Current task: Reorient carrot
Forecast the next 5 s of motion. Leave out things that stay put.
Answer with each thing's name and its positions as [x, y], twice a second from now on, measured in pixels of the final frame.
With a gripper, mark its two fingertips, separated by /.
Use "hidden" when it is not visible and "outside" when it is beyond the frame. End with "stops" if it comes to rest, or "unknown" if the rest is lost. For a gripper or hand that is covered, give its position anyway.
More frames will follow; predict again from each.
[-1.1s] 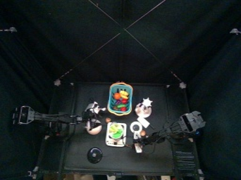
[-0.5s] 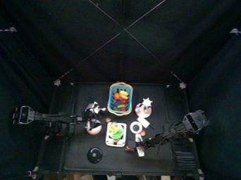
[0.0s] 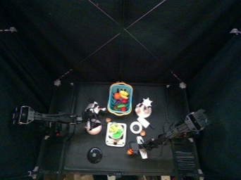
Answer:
orange toy carrot: [131, 152] [132, 148] [132, 143] [131, 139] [130, 136] [130, 133] [129, 131] [130, 130] [131, 131] [132, 136] [132, 139]
robot's right gripper: [133, 154]/[131, 148] [134, 147]/[133, 141] [132, 147]/[133, 141] [128, 139]/[129, 133] [128, 137]/[129, 131] [129, 135]/[130, 130] [130, 131]/[131, 126] [131, 131]/[133, 126] [131, 136]/[133, 131] [130, 140]/[135, 136] [132, 144]/[138, 142]

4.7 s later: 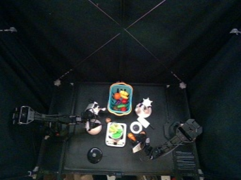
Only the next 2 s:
orange toy carrot: [132, 137] [132, 141] [133, 144] stops
robot's right gripper: [130, 141]/[135, 138] [132, 145]/[137, 144] [131, 146]/[137, 145] [128, 147]/[135, 145] [128, 147]/[135, 145]

